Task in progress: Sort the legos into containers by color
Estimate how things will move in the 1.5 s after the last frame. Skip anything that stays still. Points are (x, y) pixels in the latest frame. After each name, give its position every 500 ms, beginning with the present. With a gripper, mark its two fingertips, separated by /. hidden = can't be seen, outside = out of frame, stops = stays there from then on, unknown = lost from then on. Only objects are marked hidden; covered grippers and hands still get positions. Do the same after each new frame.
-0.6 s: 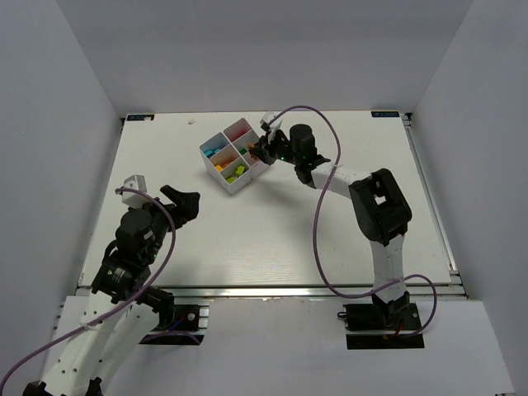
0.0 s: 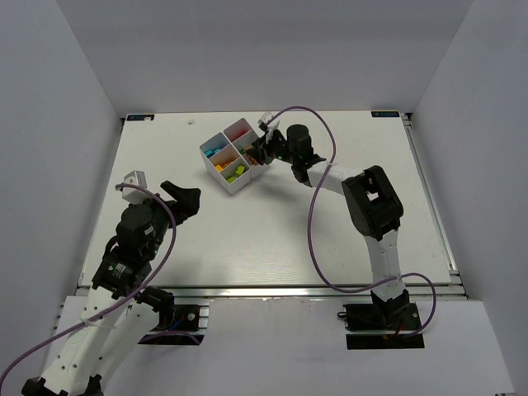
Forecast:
robot's left gripper: (175, 200)/(198, 189) (183, 189)/(204, 178) (188, 187)/(209, 175) (198, 186)/(219, 176)
robot's right gripper: (247, 151)/(252, 144) (253, 150)/(264, 137) (271, 146)/(287, 132) (301, 159)/(323, 146)

